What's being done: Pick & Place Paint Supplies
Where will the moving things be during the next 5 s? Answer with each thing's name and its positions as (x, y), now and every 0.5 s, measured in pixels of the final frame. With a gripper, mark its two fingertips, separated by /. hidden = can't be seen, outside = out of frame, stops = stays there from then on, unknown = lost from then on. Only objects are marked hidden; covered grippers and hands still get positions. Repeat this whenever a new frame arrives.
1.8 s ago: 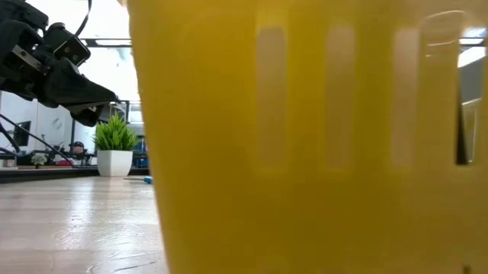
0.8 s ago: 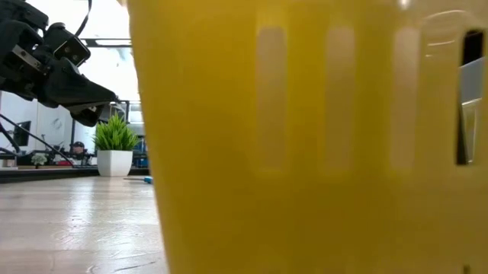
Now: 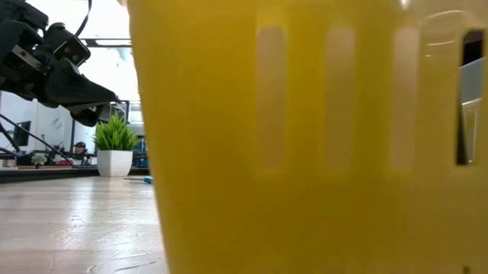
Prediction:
robot's right gripper: outside outside outside (332, 22)/(324, 23) (291, 36)/(287, 37) (232, 72)/(231, 71) (214, 101)/(214, 100) (256, 79)/(257, 79) (285, 50)/(285, 51) stops

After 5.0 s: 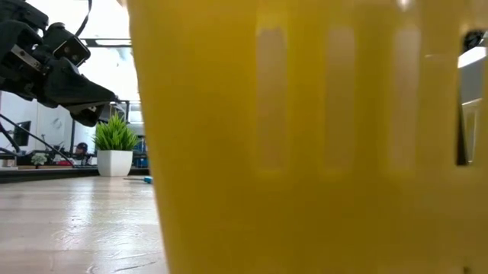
robot's left gripper: (112, 98)/(112, 98) (112, 98)/(112, 98) (128, 89)/(128, 89) (158, 109)/(158, 109) (172, 120)/(172, 120) (173, 135)/(178, 134) (178, 163)/(186, 163) (174, 173)/(183, 173) stops

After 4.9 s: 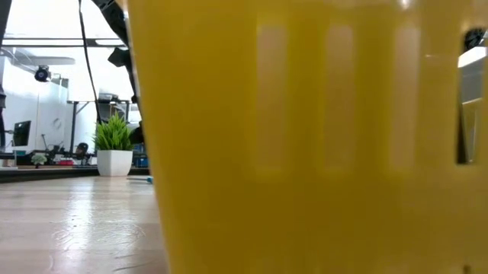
robot's left gripper: (175, 174)/(183, 173) (173, 176)/(182, 176) (172, 181)/(181, 180) (176, 180)/(178, 180) (186, 176)/(186, 176) (230, 137)/(230, 137) (270, 160)/(270, 160) (272, 164)/(272, 164) (270, 177)/(270, 177) (273, 177)/(274, 178) (275, 168)/(278, 170)

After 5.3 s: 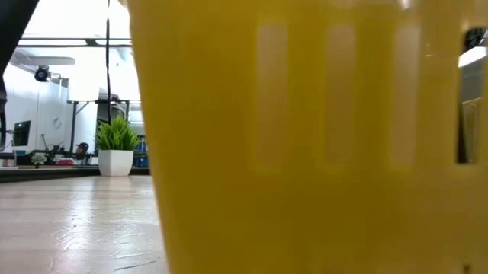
robot's left gripper: (276, 141)/(279, 141) (234, 89)/(234, 87) (165, 56)/(163, 52) (146, 68)/(143, 63) stops
robot's right gripper: (285, 57)/(284, 58) (285, 61)/(284, 61) (285, 61)/(284, 62) (285, 61)/(284, 62) (285, 61)/(284, 62) (285, 61)/(284, 62) (285, 61)/(284, 62) (285, 61)/(284, 62) (285, 61)/(284, 62) (285, 61)/(284, 62) (283, 89)/(283, 91)

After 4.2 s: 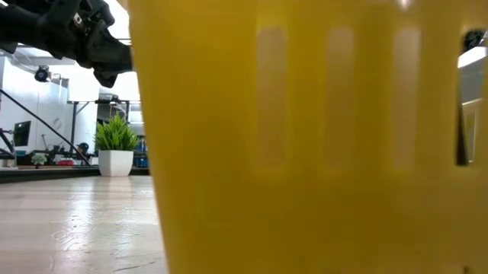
robot's left gripper: (146, 67)/(144, 61) (146, 67)/(144, 61) (145, 69)/(143, 63) (145, 71)/(142, 65) (142, 77)/(140, 72) (142, 77)/(140, 72) (142, 77)/(140, 72) (141, 80)/(138, 75) (138, 85)/(136, 81) stops
robot's right gripper: (285, 61)/(284, 62) (285, 60)/(284, 62) (281, 110)/(281, 111) (261, 146)/(261, 147) (256, 158)/(257, 159) (269, 173)/(268, 172) (264, 174)/(265, 173) (265, 189)/(266, 187) (274, 199)/(275, 197) (275, 194)/(275, 193) (275, 177)/(275, 177)

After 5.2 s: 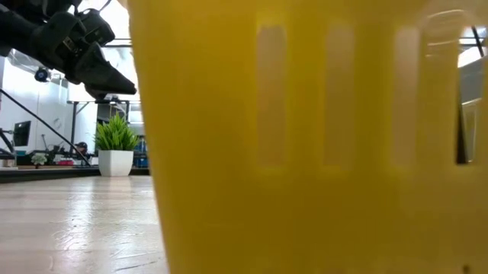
robot's left gripper: (135, 91)/(133, 86) (133, 94)/(130, 90) (129, 100)/(127, 96) stops
robot's right gripper: (275, 157)/(275, 157) (305, 84)/(306, 85) (380, 51)/(380, 52) outside outside outside outside outside outside (453, 12)/(449, 22) (358, 36)/(359, 41)

